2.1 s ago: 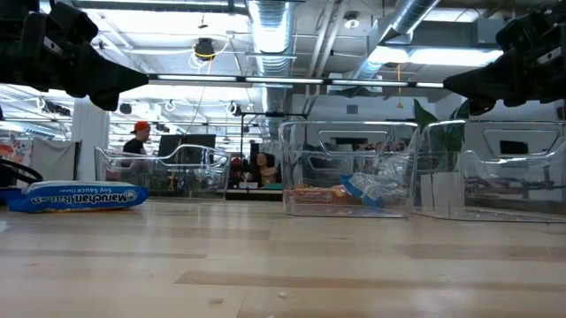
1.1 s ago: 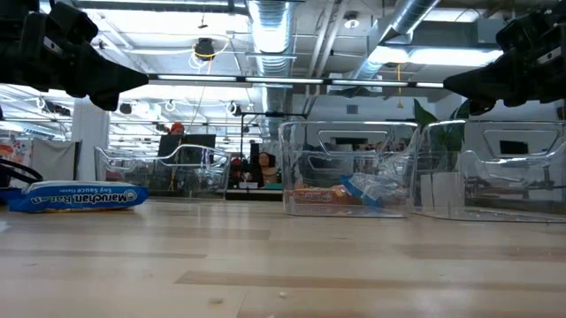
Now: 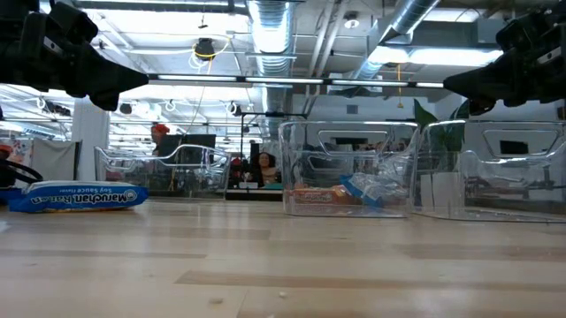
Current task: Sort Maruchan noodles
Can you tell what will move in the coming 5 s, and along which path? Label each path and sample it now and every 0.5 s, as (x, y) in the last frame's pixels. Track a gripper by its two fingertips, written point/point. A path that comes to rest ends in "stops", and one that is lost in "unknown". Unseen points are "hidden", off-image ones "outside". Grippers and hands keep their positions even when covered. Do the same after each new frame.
robot's left gripper: (145, 81)/(145, 81) (145, 81)/(145, 81) (145, 81)/(145, 81) (145, 81)/(145, 81) (145, 81)/(145, 81) (145, 81)/(145, 81) (145, 81)/(145, 81) (145, 81)/(145, 81) (145, 81)/(145, 81) (145, 81)/(145, 81) (148, 56)/(146, 53)

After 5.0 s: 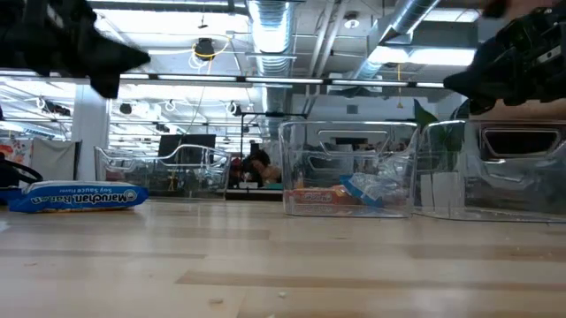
blue Maruchan ramen packet: (78, 197) (78, 197) (78, 197) (80, 195) (82, 192) (111, 194) (150, 200) (155, 199) (161, 198) (169, 198) (177, 201)
robot's left gripper: (148, 56)/(146, 53) (146, 119)/(133, 112) (135, 169)/(119, 178) (113, 187)/(99, 197) (107, 192)/(106, 192) (173, 96)/(173, 96) (158, 113)/(155, 113) (169, 177)/(142, 184) (157, 206)/(152, 209) (171, 145)/(171, 145) (137, 159)/(129, 162)

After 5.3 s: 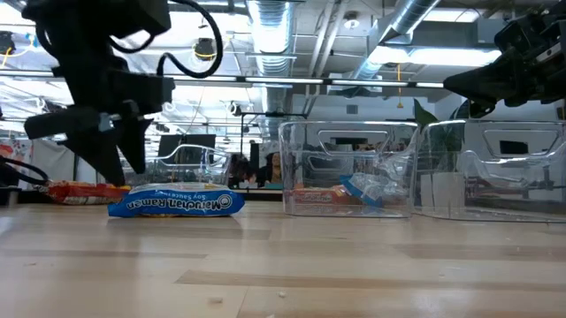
blue Maruchan ramen packet: (177, 201) (188, 201) (204, 201) (221, 201) (234, 198) (228, 148) (201, 106) (180, 116) (169, 146) (157, 176) (152, 188)
clear plastic bin: (348, 169) (348, 169) (351, 169) (354, 169) (359, 169) stops
clear plastic bin: (497, 170) (497, 170) (499, 170) (502, 170) (506, 170) stops
robot's left gripper: (141, 172)/(121, 185) (163, 182)/(141, 191) (181, 180)/(156, 189) (189, 193)/(163, 200) (177, 220)/(168, 222) (173, 170)/(173, 170) (184, 85)/(184, 85) (141, 128)/(141, 129) (167, 110)/(171, 108) (26, 36)/outside outside

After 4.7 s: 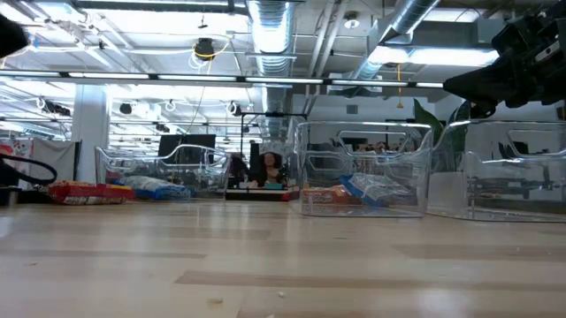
blue Maruchan ramen packet: hidden hidden hidden hidden hidden hidden hidden (34, 127) (136, 86) (167, 106) (197, 125)
robot's left gripper: outside outside outside outside outside outside outside (66, 70)/(66, 70) (170, 39)/(170, 39) (209, 46)/(209, 46) (208, 95)/(208, 95)

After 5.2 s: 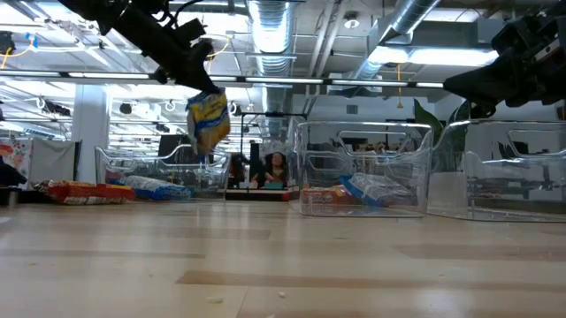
blue Maruchan ramen packet: (209, 122) (180, 170) stops
robot's left gripper: (214, 91)/(214, 91) (212, 80)/(220, 78) (237, 24)/(235, 8) (236, 23)/(236, 10) (233, 43)/(233, 29) (223, 70)/(227, 61) (219, 77)/(223, 68) (218, 79)/(222, 70) stops
robot's right gripper: (446, 84)/(443, 87) (446, 47)/(443, 51) outside/(448, 3) (373, 52)/(374, 54) (360, 130)/(366, 132) (371, 157)/(383, 161) (374, 181)/(384, 183) (380, 184)/(381, 184) (368, 148)/(368, 148) (370, 165)/(382, 168) (378, 177)/(400, 181)

